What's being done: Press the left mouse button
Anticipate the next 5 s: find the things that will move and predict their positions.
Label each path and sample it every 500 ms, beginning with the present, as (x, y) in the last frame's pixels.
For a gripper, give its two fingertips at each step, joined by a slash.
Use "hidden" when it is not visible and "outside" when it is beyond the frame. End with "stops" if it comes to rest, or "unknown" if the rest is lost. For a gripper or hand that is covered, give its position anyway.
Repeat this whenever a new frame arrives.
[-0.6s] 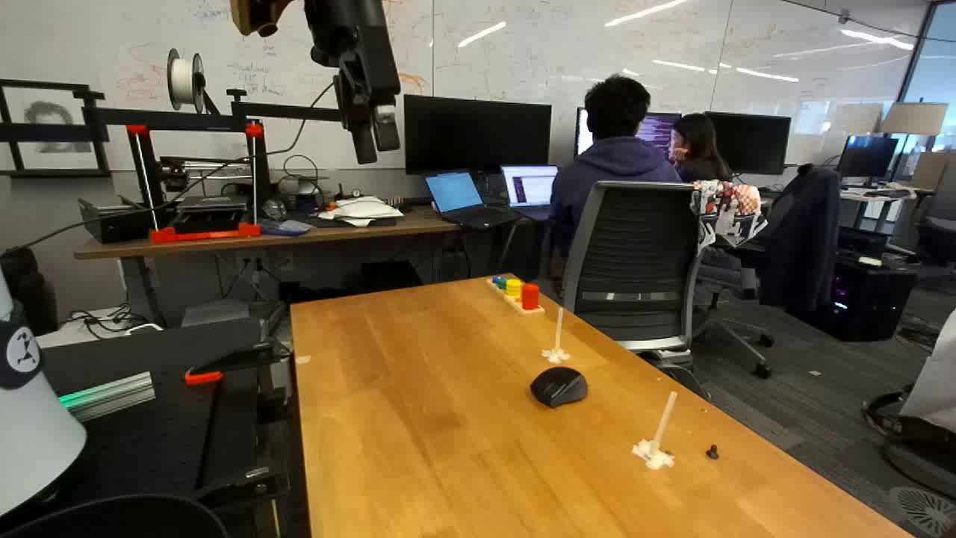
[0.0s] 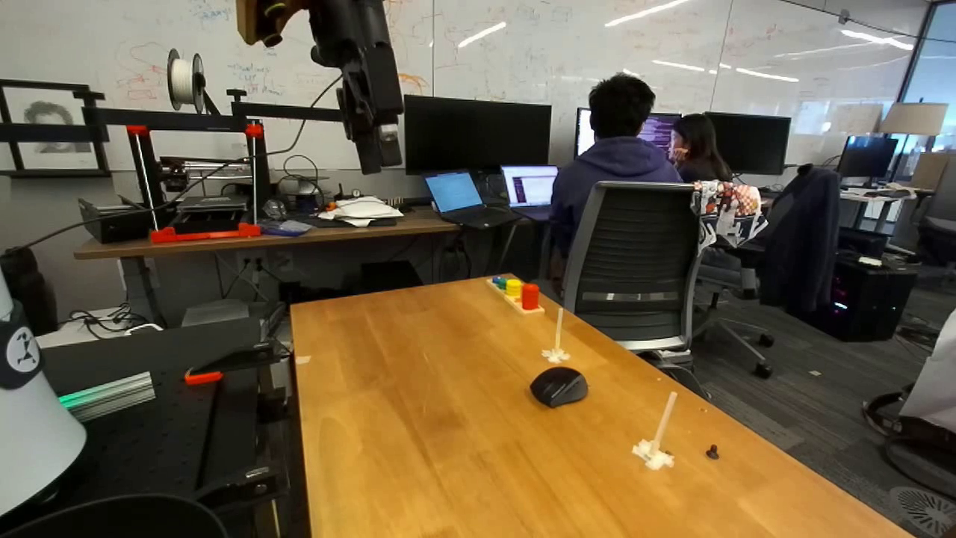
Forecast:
gripper: (393, 164)/(373, 173) (406, 228)/(399, 225) (425, 241)/(424, 240) (458, 217)/(442, 211) (477, 184)/(450, 187) (496, 218)/(485, 222) (478, 283)/(478, 283) (496, 317)/(496, 317) (537, 348)/(537, 348) (555, 378)/(555, 377) (555, 388)/(555, 388)

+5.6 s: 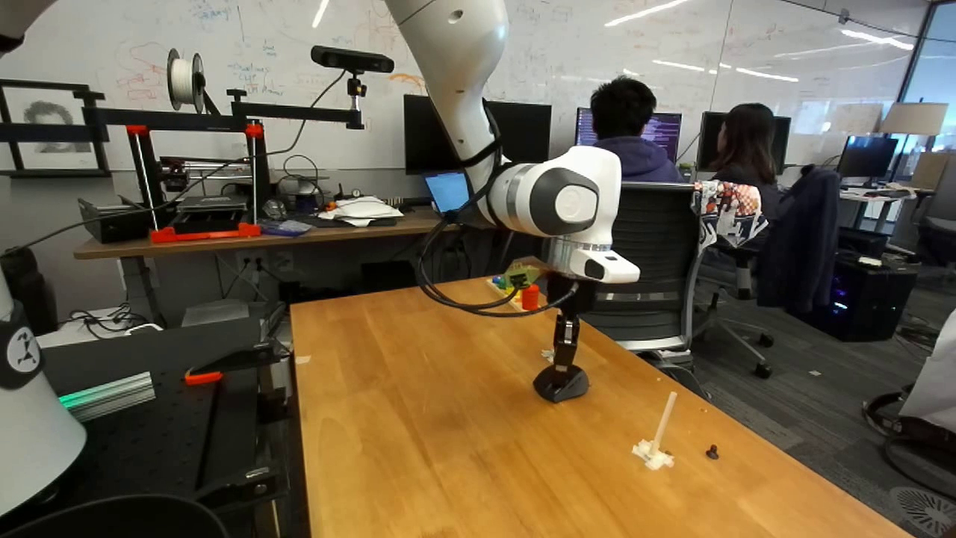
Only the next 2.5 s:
gripper: (558, 384)/(558, 384) (559, 371)/(559, 370) (555, 304)/(555, 304) (519, 222)/(519, 222) (485, 197)/(470, 195) (475, 198)/(445, 196)

